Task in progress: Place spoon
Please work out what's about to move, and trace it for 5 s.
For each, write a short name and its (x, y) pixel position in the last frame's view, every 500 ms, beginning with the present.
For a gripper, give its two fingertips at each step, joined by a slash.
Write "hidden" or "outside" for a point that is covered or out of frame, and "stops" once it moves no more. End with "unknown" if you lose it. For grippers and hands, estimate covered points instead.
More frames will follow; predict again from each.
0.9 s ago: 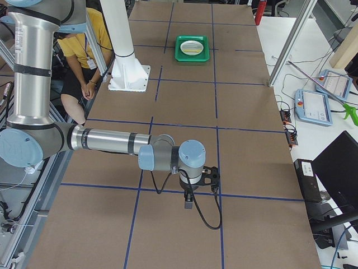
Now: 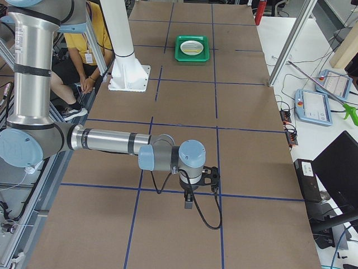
right gripper: outside outside (198, 35)/(198, 33) (195, 48)/(195, 46) (193, 50)/(193, 48) (192, 51)/(192, 50) (192, 50)/(192, 49) (192, 49)/(192, 48) (193, 50)/(193, 48) (194, 52)/(194, 50) (195, 55)/(195, 53)

